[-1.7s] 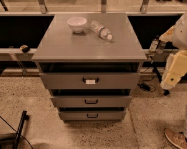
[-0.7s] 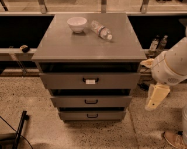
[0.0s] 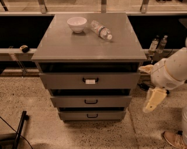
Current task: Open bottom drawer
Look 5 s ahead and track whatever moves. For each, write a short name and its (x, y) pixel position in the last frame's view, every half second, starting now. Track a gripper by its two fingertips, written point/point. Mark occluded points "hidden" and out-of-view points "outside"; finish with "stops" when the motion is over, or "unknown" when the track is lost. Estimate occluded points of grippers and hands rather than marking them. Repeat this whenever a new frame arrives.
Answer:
robot gripper with yellow fingers: (139, 69)/(145, 111) (132, 84)/(140, 123) (126, 93)/(134, 130) (121, 99)/(129, 133) (117, 103)/(126, 136) (116, 106)/(125, 138) (114, 109)/(123, 138) (112, 112)/(121, 139) (111, 113)/(119, 138) (110, 113)/(117, 138) (111, 111)/(117, 135)

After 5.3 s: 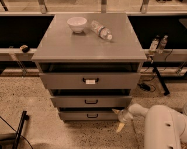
gray drawer with black handle: (92, 114) (92, 114) (92, 114) (92, 116) (92, 119) (92, 123) (92, 125) stops
robot gripper with yellow fingers: (112, 109)/(117, 132) (112, 109)/(115, 128) (111, 110)/(113, 125) (110, 113)/(112, 127) (109, 119)/(112, 136) (108, 126)/(113, 146) (108, 122)/(113, 148) (104, 120)/(112, 147) (101, 120)/(108, 139) (101, 123)/(104, 131) (104, 122)/(105, 124)

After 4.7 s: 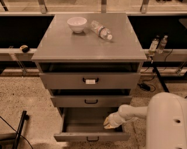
gray drawer with black handle: (92, 125) (92, 125) (92, 125) (92, 125) (92, 125) (92, 126) (92, 128) (92, 129) stops
robot gripper with yellow fingers: (104, 125)/(104, 127) (105, 121)/(105, 123) (105, 120)/(106, 122) (105, 122)/(106, 124) (105, 127)/(106, 129) (106, 130)/(107, 132) (107, 134)/(108, 136) (109, 137)/(110, 139) (109, 138)/(110, 140) (111, 137)/(112, 140) (118, 136)/(118, 139)

